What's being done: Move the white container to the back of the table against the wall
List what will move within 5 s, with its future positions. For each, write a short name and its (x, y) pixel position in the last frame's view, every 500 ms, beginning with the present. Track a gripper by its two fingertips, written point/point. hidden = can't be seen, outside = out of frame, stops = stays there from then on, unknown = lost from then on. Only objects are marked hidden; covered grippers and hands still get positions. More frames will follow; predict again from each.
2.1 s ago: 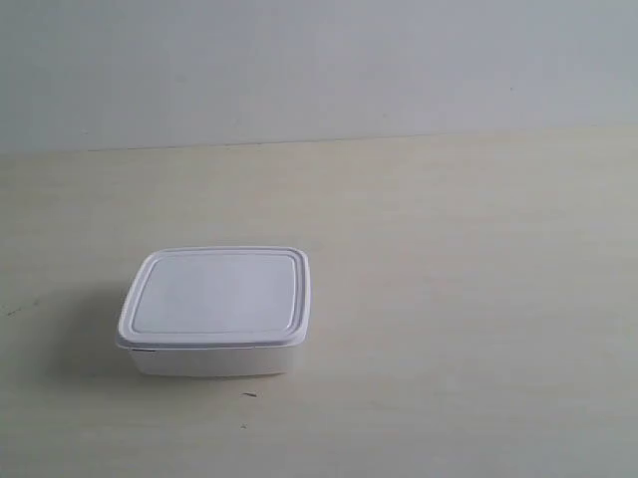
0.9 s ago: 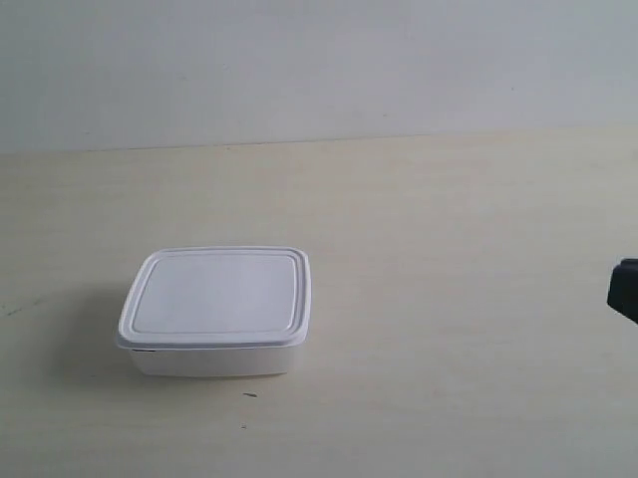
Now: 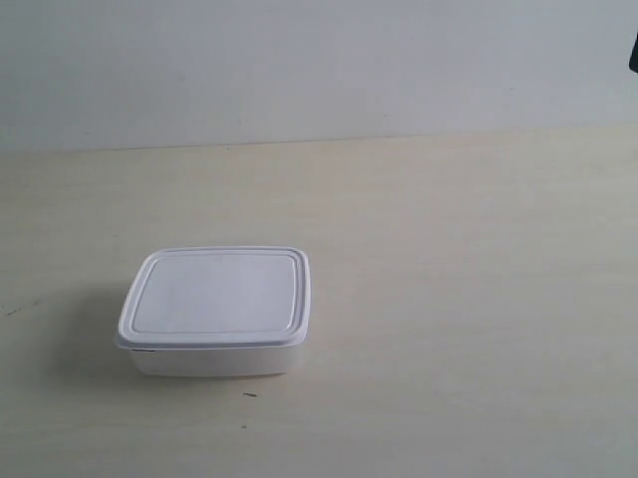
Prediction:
white lidded plastic container: (214, 311) (214, 311) (214, 311) (214, 311) (214, 311) (214, 311) (214, 311) (214, 311) (218, 305) (228, 287) (236, 264)
robot's left gripper: outside outside outside (29, 254)/(31, 254) (111, 353)/(112, 353) (152, 365)/(153, 365) (159, 354)/(160, 354) (159, 381)/(161, 381) (168, 373)/(170, 373) (192, 348)/(194, 348) (203, 329)/(204, 329)
robot's right gripper: (629, 41)/(631, 40) (629, 41)/(631, 40) (618, 58)/(619, 58) (423, 374)/(425, 372) (351, 371)/(352, 369) (312, 379)/(314, 379) (261, 389)/(263, 389) (267, 380)/(269, 380) (279, 366)/(281, 366) (257, 347)/(259, 346) (279, 322)/(281, 321)

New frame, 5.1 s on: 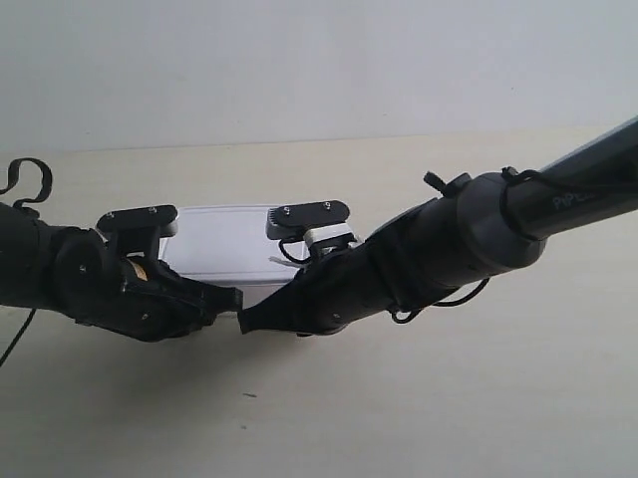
white lidded plastic container: (238, 259) (241, 245) (244, 230) (247, 216) (255, 204) (264, 191) (271, 179) (274, 171) (275, 168) (271, 164) (266, 163)
robot's left gripper: (205, 323)/(206, 323) (219, 295)/(220, 295) (196, 273)/(197, 272) (198, 255)/(199, 255) (213, 239)/(214, 238) (230, 223)/(231, 223) (235, 218)/(236, 218) (243, 211)/(244, 211) (251, 204)/(252, 204) (235, 197)/(236, 197) (234, 197)/(235, 197)
robot's right gripper: (282, 319)/(283, 319) (266, 287)/(267, 287) (293, 267)/(295, 267) (287, 254)/(288, 253) (284, 243)/(285, 242) (319, 228)/(320, 227) (330, 208)/(331, 207) (324, 203)/(324, 202) (330, 209)/(331, 208) (330, 196)/(331, 195) (311, 199)/(311, 198)

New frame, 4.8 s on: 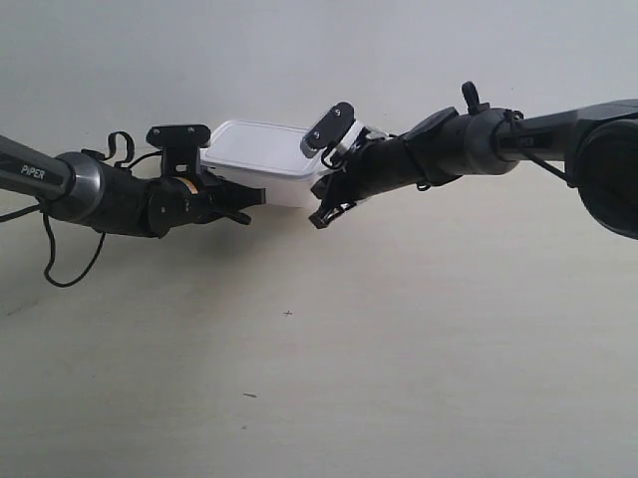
white lidded plastic container: (266, 163) (266, 163) (263, 159) (271, 154) (273, 153) (275, 153) (275, 153) (278, 148) (276, 146) stops
robot's left gripper: (234, 197)/(235, 197) (234, 207)/(235, 207) (218, 223)/(219, 223) (206, 233)/(207, 233) (254, 194)/(255, 194) (267, 176)/(268, 176) (272, 180)/(273, 180) (283, 166)/(284, 166) (284, 165)/(285, 165) (280, 173)/(281, 173) (280, 173)/(281, 173)
robot's right gripper: (316, 193)/(316, 192) (302, 200)/(303, 199) (299, 192)/(300, 191) (306, 172)/(307, 172) (338, 150)/(339, 149) (375, 80)/(376, 80) outside outside outside outside outside

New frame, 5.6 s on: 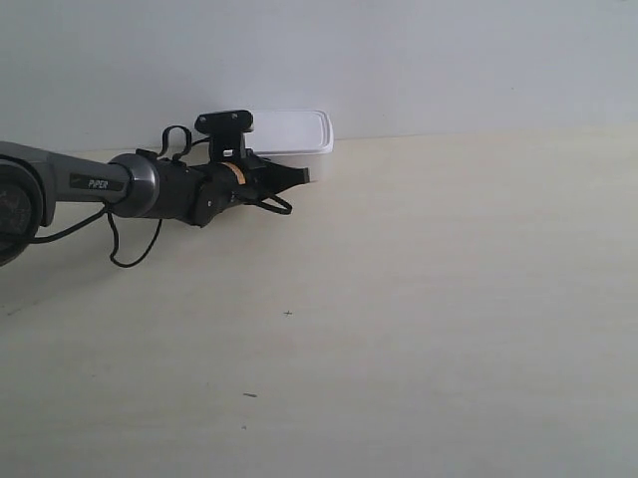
robot's left gripper: (280, 175)/(281, 175) (271, 175)/(272, 175) (226, 205)/(227, 205) (103, 216)/(104, 215) outside outside outside outside outside outside outside

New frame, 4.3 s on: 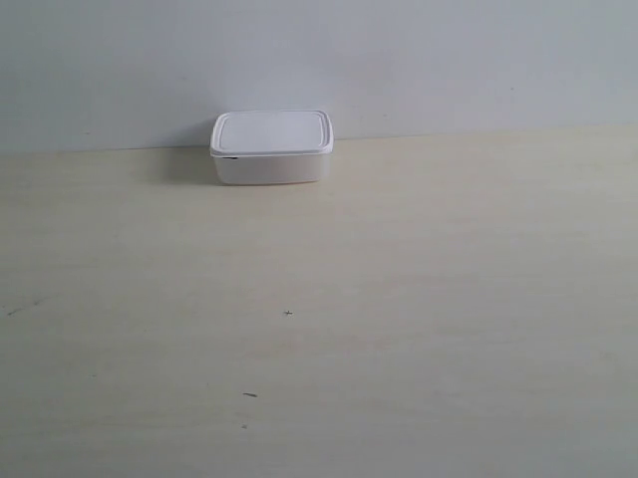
robot's right gripper: outside (636, 367)/outside outside outside outside outside stops

